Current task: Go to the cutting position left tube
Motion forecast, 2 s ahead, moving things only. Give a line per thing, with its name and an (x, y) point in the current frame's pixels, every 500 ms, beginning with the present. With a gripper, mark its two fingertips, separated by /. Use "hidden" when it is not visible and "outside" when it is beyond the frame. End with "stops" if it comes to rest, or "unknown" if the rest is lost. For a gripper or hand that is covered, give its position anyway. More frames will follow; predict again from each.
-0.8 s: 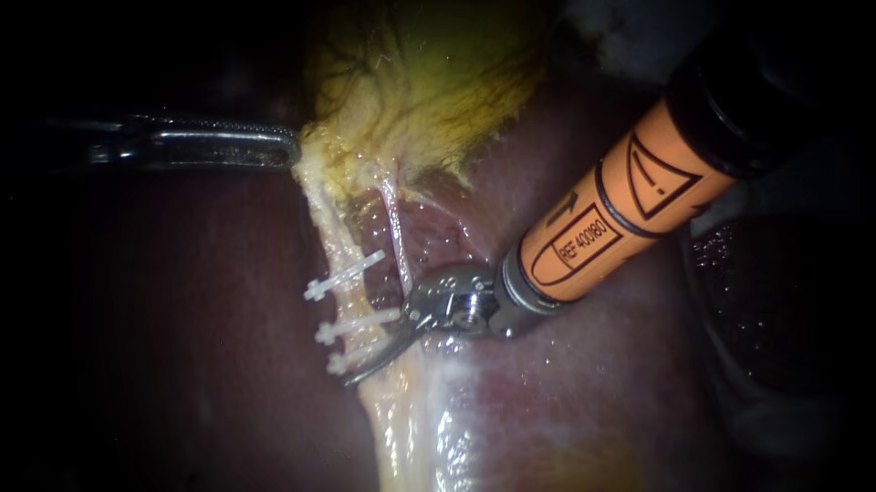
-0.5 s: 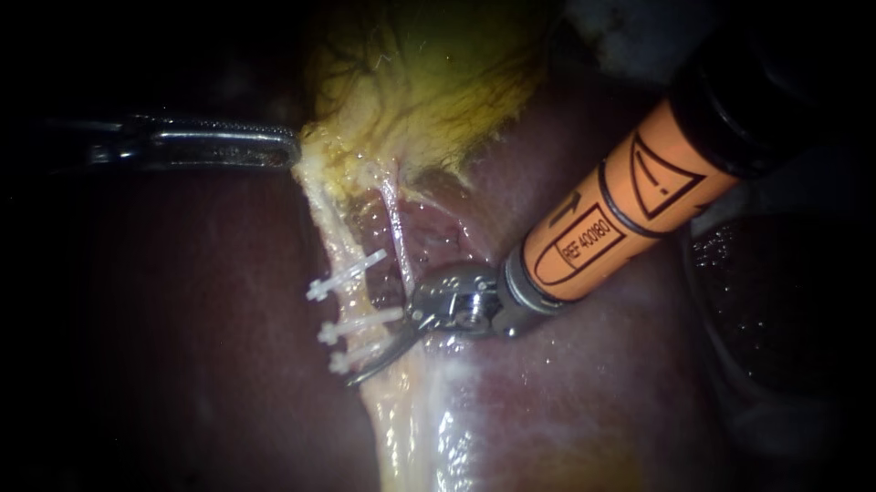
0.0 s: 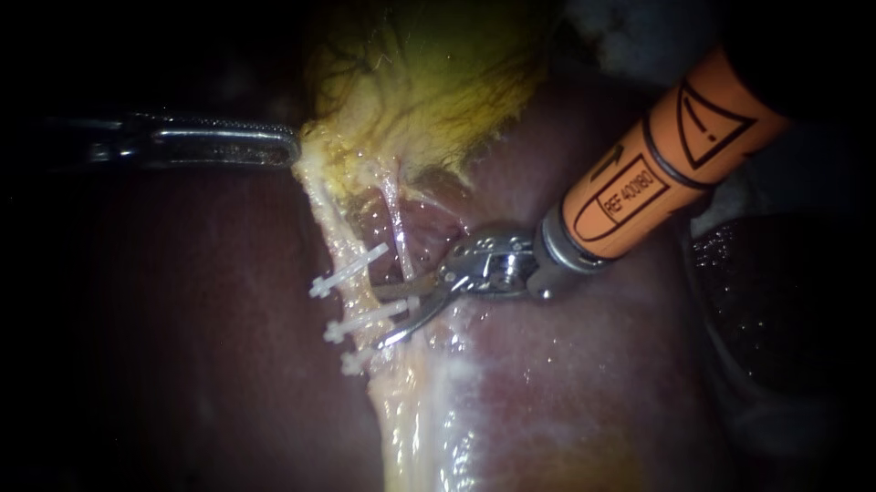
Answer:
right gripper (curved scissors): (372, 347)/(364, 294) (355, 336)/(352, 283) (325, 342)/(300, 295) (307, 345)/(270, 303) (298, 349)/(258, 305)

